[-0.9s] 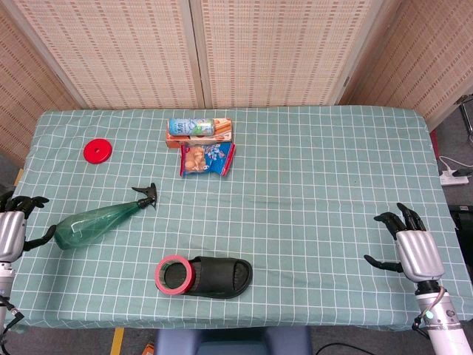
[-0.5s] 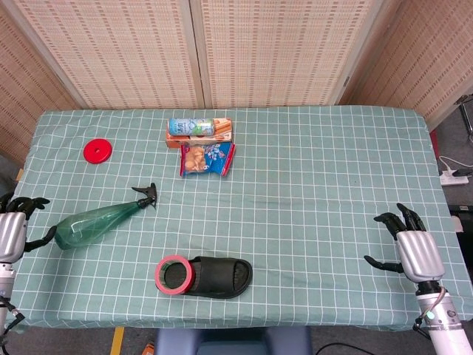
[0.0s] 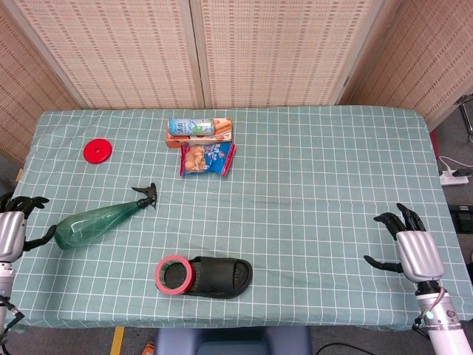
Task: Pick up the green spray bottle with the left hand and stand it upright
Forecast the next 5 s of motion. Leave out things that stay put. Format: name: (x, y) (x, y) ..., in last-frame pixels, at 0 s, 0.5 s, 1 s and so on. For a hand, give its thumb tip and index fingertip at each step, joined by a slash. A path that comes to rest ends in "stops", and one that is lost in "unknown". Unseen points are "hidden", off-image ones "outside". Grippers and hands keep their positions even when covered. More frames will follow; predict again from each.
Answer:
green spray bottle: (99, 222) (99, 222) (99, 222) (99, 222) (99, 222) (99, 222) (99, 223) (99, 218) (97, 197) (95, 164) (99, 160)
left robot hand: (55, 226)/(49, 200) (107, 225)/(104, 201) (146, 222)/(147, 196) (143, 217)/(141, 186) (131, 218)/(127, 187) (131, 220)/(125, 191) (132, 220)/(126, 194) (132, 214)/(126, 190) (129, 192)/(119, 171) (109, 163)/(98, 149) (103, 152)/(89, 139)

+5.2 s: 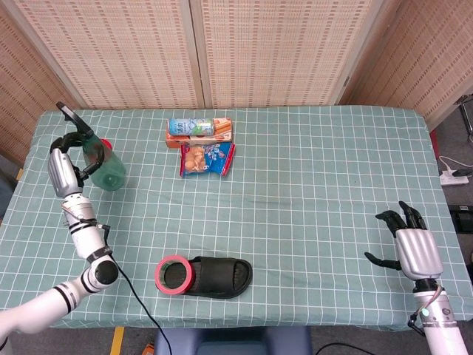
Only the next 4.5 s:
green spray bottle: (101, 158) (101, 157) (108, 164) (112, 168) (117, 170) stops
left robot hand: (100, 147)/(86, 135) (98, 147)/(81, 138) (103, 154)/(87, 144) (107, 156)/(92, 147) (112, 160)/(95, 149) (119, 167)/(92, 155) (124, 174)/(93, 158) (125, 180)/(92, 159) (125, 182)/(90, 152) (115, 183)/(79, 150)

